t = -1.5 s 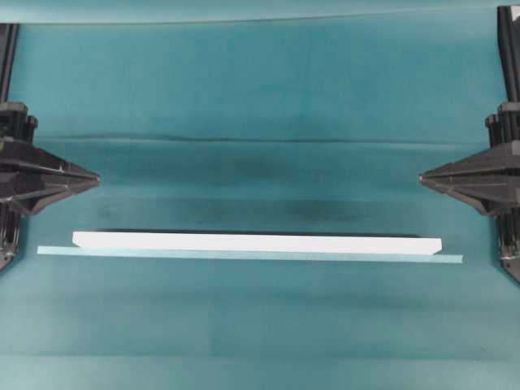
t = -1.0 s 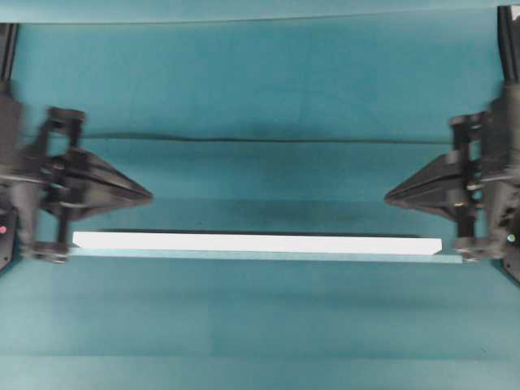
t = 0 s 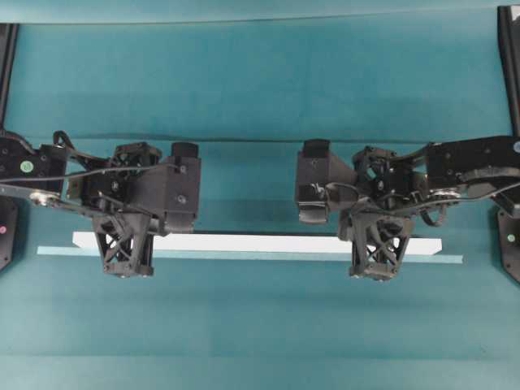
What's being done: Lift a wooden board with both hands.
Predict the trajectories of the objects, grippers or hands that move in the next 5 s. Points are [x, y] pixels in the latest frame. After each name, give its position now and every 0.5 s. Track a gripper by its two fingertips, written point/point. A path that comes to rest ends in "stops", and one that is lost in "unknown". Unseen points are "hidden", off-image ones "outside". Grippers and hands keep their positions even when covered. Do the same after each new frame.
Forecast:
long white board: [257, 243] [257, 243] [257, 243] [257, 243] [257, 243] [257, 242] [261, 238] [263, 227] [262, 218] [262, 211] [256, 201]
robot's left gripper: [181, 225]/[181, 225] [177, 204]/[176, 252] [177, 209]/[177, 263] [181, 212]/[183, 263] [182, 235]/[182, 247] [183, 235]/[183, 245] [184, 231]/[184, 241] [181, 221]/[181, 232] [176, 211]/[176, 223] [173, 204]/[173, 216] [167, 191]/[167, 204]
robot's right gripper: [338, 245]/[339, 223] [335, 266]/[338, 211] [337, 268]/[340, 216] [333, 272]/[336, 222] [334, 252]/[334, 239] [333, 252]/[334, 238] [339, 248]/[340, 235] [348, 232]/[349, 218] [353, 226]/[354, 210] [355, 218]/[356, 202] [359, 211]/[360, 194]

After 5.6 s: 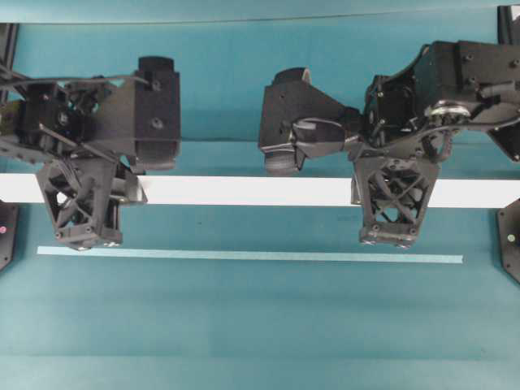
long white board: [254, 191] [254, 186] [255, 180] [256, 176] [257, 173] [252, 186] [252, 209] [255, 227] [257, 237] [258, 242] [258, 244]
robot's left gripper: [160, 178]/[160, 192] [160, 173]/[160, 188] [159, 168]/[159, 183] [159, 164]/[159, 179] [162, 159]/[162, 174] [162, 172]/[163, 187] [169, 198]/[169, 211] [181, 219]/[181, 230] [187, 228]/[187, 238] [189, 232]/[189, 243] [191, 234]/[192, 244]
robot's right gripper: [360, 202]/[361, 184] [363, 198]/[364, 179] [363, 190]/[364, 171] [362, 186]/[364, 166] [363, 183]/[364, 163] [356, 195]/[357, 176] [340, 218]/[341, 201] [334, 236]/[334, 221] [327, 245]/[327, 231] [325, 254]/[324, 240] [324, 256]/[324, 242]

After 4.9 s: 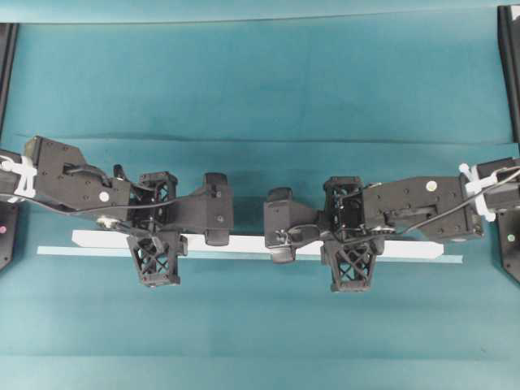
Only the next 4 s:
robot's left gripper: [191, 234]/[191, 244] [192, 234]/[192, 244] [192, 234]/[192, 243] [192, 234]/[192, 244] [192, 216]/[195, 261] [197, 210]/[200, 263] [197, 187]/[197, 248] [161, 160]/[154, 231] [98, 129]/[86, 210]
robot's right gripper: [324, 255]/[324, 242] [324, 254]/[323, 240] [325, 251]/[324, 238] [323, 251]/[323, 237] [322, 267]/[321, 219] [316, 262]/[314, 208] [337, 241]/[335, 178] [396, 227]/[391, 156] [450, 216]/[442, 140]

